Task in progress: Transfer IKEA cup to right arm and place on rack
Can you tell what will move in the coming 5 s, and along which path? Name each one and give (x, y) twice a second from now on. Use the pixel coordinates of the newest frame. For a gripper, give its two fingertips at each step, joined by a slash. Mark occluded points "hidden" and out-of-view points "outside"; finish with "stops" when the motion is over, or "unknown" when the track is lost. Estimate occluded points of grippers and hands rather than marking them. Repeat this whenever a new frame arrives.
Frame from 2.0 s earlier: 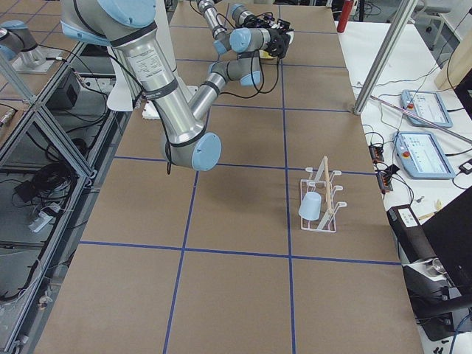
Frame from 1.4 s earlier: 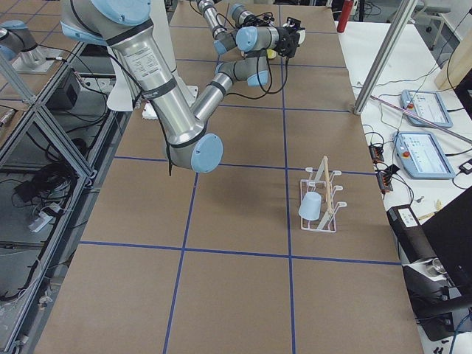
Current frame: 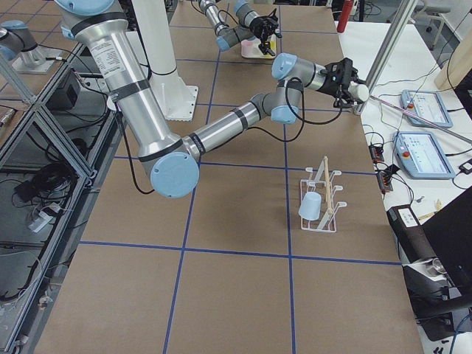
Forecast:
white cup: (358, 93) (359, 131) (361, 169) (360, 183) (358, 189) (357, 194) (354, 198) (352, 202) (351, 203) (349, 204) (347, 205)
robot's left gripper: (275, 53)/(281, 36) (275, 56)/(281, 40) (274, 57)/(280, 42) (274, 59)/(280, 44) (274, 61)/(280, 46) stops
robot's right gripper: (364, 84)/(362, 101) (361, 125)/(360, 141) (370, 156)/(369, 172) (372, 171)/(372, 188) (369, 179)/(369, 195) (365, 181)/(365, 196) (363, 185)/(362, 200) (361, 191)/(359, 205) (358, 193)/(357, 207) (356, 192)/(355, 207) (354, 192)/(352, 210)

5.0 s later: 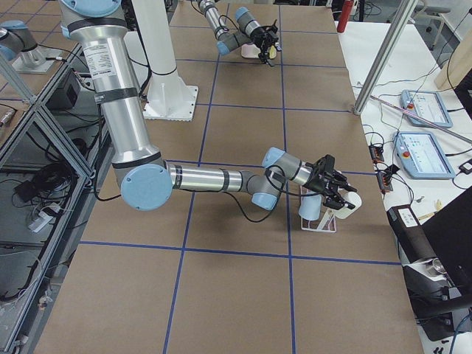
robot's left gripper: (274, 64)/(280, 50) (274, 64)/(280, 50) (273, 57)/(278, 45) (272, 38)/(274, 32) (278, 23)/(277, 24) (282, 18)/(278, 24) (283, 24)/(278, 30) (283, 28)/(278, 34) (277, 36)/(273, 42) stops
robot's right gripper: (354, 193)/(353, 209) (353, 181)/(353, 202) (353, 156)/(354, 178) (331, 106)/(330, 129) (315, 66)/(309, 91) (305, 47)/(299, 72) (299, 40)/(292, 64) stops

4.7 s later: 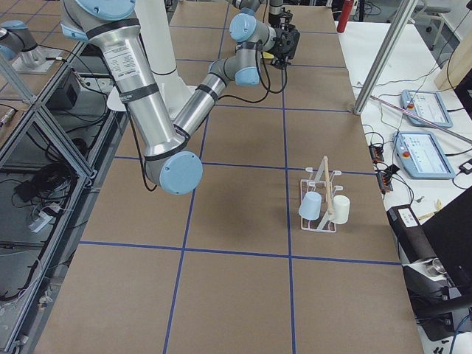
yellow cup: (269, 49) (269, 49) (269, 49) (269, 49) (275, 41) (286, 28) (294, 19) (296, 20) (299, 20) (298, 21) (294, 22)
robot's left gripper: (275, 37)/(270, 43) (274, 37)/(269, 43) (272, 41)/(270, 43) (270, 43)/(269, 44) (270, 40)/(270, 40) (281, 19)/(280, 20) (296, 13)/(296, 14) (299, 18)/(299, 17) (297, 21)/(297, 20) (293, 21)/(293, 20) (289, 24)/(290, 23)
robot's right gripper: (297, 39)/(290, 63) (297, 39)/(290, 63) (297, 39)/(290, 63) (297, 41)/(290, 64) (297, 40)/(290, 64) (296, 39)/(290, 62) (296, 37)/(289, 61) (296, 37)/(289, 61) (296, 36)/(289, 60) (291, 30)/(284, 54) (284, 22)/(278, 45)

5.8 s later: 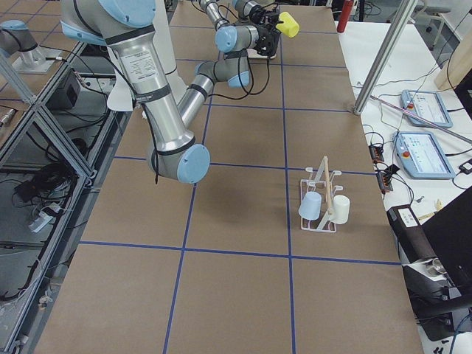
yellow cup: (288, 24) (282, 29) (280, 32) (278, 34) (277, 35) (277, 36) (279, 37) (285, 38) (291, 41) (302, 75) (313, 108)
robot's left gripper: (281, 30)/(281, 29) (274, 34)/(274, 34) (271, 35)/(271, 35) (268, 37)/(268, 36) (267, 37)/(267, 36) (266, 37)/(266, 37) (265, 37)/(266, 36) (260, 42)/(269, 28) (259, 44)/(270, 24) (260, 47)/(268, 26) (261, 52)/(268, 33)
robot's right gripper: (282, 23)/(277, 45) (281, 23)/(276, 45) (281, 24)/(275, 46) (281, 24)/(275, 46) (281, 24)/(275, 46) (281, 24)/(275, 46) (282, 27)/(277, 43) (284, 28)/(280, 44) (301, 32)/(297, 49) (314, 63)/(312, 81) (327, 98)/(324, 113)

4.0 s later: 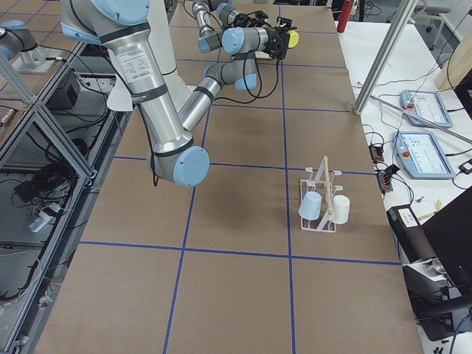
yellow cup: (291, 39) (302, 72) (313, 106) (320, 131) (322, 148) (324, 165) (321, 171) (318, 174) (314, 176) (312, 179) (309, 183)
robot's left gripper: (258, 44)/(270, 24) (260, 47)/(268, 26) (261, 52)/(267, 32) (262, 55)/(268, 36) (262, 56)/(267, 37) (261, 57)/(267, 38) (260, 57)/(266, 39) (260, 57)/(266, 39) stops
robot's right gripper: (299, 31)/(295, 48) (313, 61)/(311, 78) (327, 95)/(324, 110) (326, 133)/(324, 146) (330, 156)/(329, 168) (332, 160)/(331, 173) (329, 165)/(328, 178) (325, 170)/(324, 182) (322, 170)/(321, 182) (319, 173)/(318, 186) (317, 178)/(317, 190)

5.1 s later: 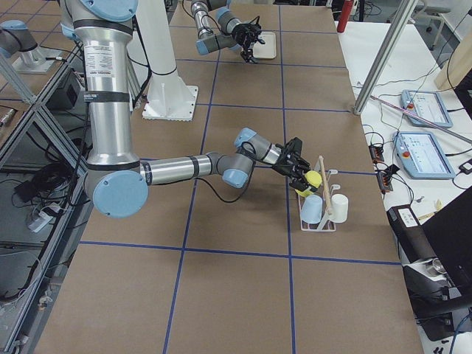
robot's left gripper: (257, 60)/(264, 42) (256, 61)/(262, 43) (256, 61)/(262, 43) (256, 61)/(262, 43) (255, 55)/(261, 37) (261, 44)/(267, 27) (267, 27)/(271, 18) (268, 15)/(268, 12) (259, 8)/(256, 10) (257, 9)/(253, 13) (257, 11)/(252, 17)
robot's right gripper: (317, 178)/(316, 190) (317, 179)/(316, 191) (317, 180)/(316, 193) (316, 177)/(315, 194) (315, 160)/(315, 178) (304, 132)/(305, 151) (291, 102)/(293, 122) (291, 74)/(288, 96) (286, 67)/(282, 89) stops

